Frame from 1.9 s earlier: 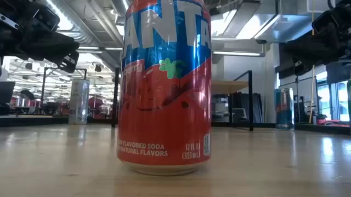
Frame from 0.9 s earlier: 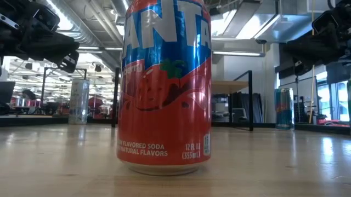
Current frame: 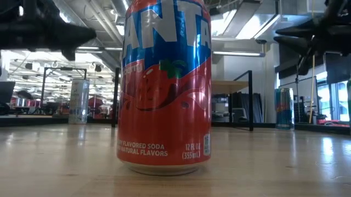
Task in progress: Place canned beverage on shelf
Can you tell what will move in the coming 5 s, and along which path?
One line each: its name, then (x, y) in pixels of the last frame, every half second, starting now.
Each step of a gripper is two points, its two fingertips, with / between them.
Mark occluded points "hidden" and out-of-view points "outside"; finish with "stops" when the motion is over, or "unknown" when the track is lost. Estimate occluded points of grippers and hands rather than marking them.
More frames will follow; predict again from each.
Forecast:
blue and silver Red Bull can: (285, 109) (285, 109) (285, 109) (285, 109) (285, 109) (285, 109) (285, 109) (285, 109) (285, 83) (278, 58) (244, 37)
robot's left gripper: (96, 33)/(95, 31) (94, 18)/(93, 15) (96, 23)/(95, 20) (96, 24)/(95, 21) (96, 25)/(95, 22) (96, 25)/(96, 22) (96, 25)/(96, 22) (96, 25)/(96, 22) (96, 25)/(95, 22) (98, 31)/(96, 20) (98, 31)/(95, 20)
robot's right gripper: (274, 35)/(273, 39) (277, 33)/(277, 37) (280, 29)/(283, 31) (274, 48)/(277, 49) (276, 71)/(285, 71) (274, 76)/(293, 75) (271, 90)/(291, 89) (276, 100)/(291, 99) (280, 83)/(291, 83) (276, 40)/(285, 44) (243, 19)/(249, 25)

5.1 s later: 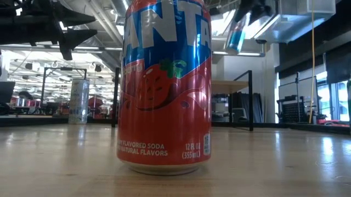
blue and silver Red Bull can: (237, 33) (229, 53) (226, 61) stops
robot's left gripper: (98, 31)/(95, 20) (98, 31)/(95, 19) (98, 31)/(95, 20) (98, 31)/(95, 20) (98, 30)/(95, 19) (108, 5)/outside outside outside (91, 18)/outside (47, 47)/(53, 27) outside/(17, 38)
robot's right gripper: (236, 23)/(242, 28) (223, 49)/(227, 51) (224, 54)/(227, 56) (224, 56)/(228, 59) (230, 43)/(235, 47) (231, 5)/(233, 16) outside/(231, 4) outside (208, 0)/(212, 14) (215, 21)/(213, 37) (216, 26)/(214, 41)

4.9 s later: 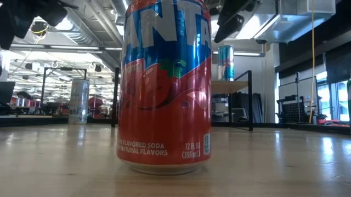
blue and silver Red Bull can: hidden hidden hidden hidden (47, 31) (97, 26) (129, 56) hidden hidden hidden hidden
robot's left gripper: (3, 48)/(18, 38) outside/(9, 40) outside outside outside/(4, 42) (98, 15)/outside (127, 69)/(128, 63) (132, 84)/(135, 77) (131, 37)/(129, 20) (83, 8)/outside (67, 7)/outside
robot's right gripper: (219, 28)/(217, 43) (216, 26)/(214, 41) (215, 27)/(213, 41) (215, 27)/(213, 41) (213, 23)/(212, 39) (213, 4)/(210, 23) (240, 22)/(236, 37) (249, 41)/(246, 52) (225, 20)/(225, 39) (152, 24)/(164, 43) (133, 68)/(149, 81)

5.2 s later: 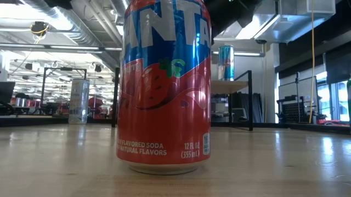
blue and silver Red Bull can: hidden hidden (206, 3) (228, 30) (233, 43) (234, 54) (233, 59) stops
robot's left gripper: (70, 9)/outside (76, 4)/outside (94, 3)/outside (114, 11)/outside (121, 21)/(125, 1) (124, 20)/outside (125, 20)/outside (125, 20)/outside (130, 17)/outside (145, 23)/(150, 0) (125, 19)/outside
robot's right gripper: (133, 75)/(149, 86) (135, 38)/(144, 49) outside/(205, 5) (222, 17)/(221, 23) (229, 24)/(228, 30) (231, 41)/(231, 46) (228, 47)/(229, 52) (227, 43)/(229, 52) (230, 17)/(229, 32) (219, 10)/(213, 28) (191, 50)/(192, 63)

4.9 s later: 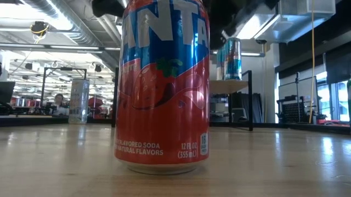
robot's left gripper: (130, 18)/outside (99, 16)/outside (90, 3)/outside stops
robot's right gripper: (194, 43)/(194, 56) (175, 67)/(180, 75) (177, 91)/(185, 94) (175, 73)/(181, 78) (175, 19)/(182, 29) (191, 36)/(201, 40) (195, 53)/(205, 56) (196, 56)/(206, 58) (194, 55)/(207, 57) (203, 21)/(214, 30) outside/(242, 12)

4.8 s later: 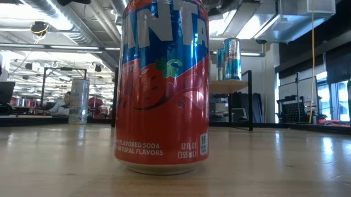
green Sprite can: (350, 106) (350, 106) (350, 106) (350, 106) (344, 104) (272, 75) (250, 84) (244, 100) (242, 101) stops
robot's left gripper: (90, 2)/outside (89, 4)/outside (89, 4)/outside (89, 4)/outside (89, 4)/outside (89, 4)/outside (90, 3)/outside (90, 3)/outside (90, 4)/outside (97, 12)/outside (109, 12)/outside
robot's right gripper: outside/(224, 10) (279, 15)/(292, 29) (347, 59)/outside outside outside (262, 57)/(270, 72) (243, 76)/(240, 81) (244, 90)/(239, 94) (240, 57)/(235, 67) (240, 24)/(236, 40) (245, 44)/(240, 57)

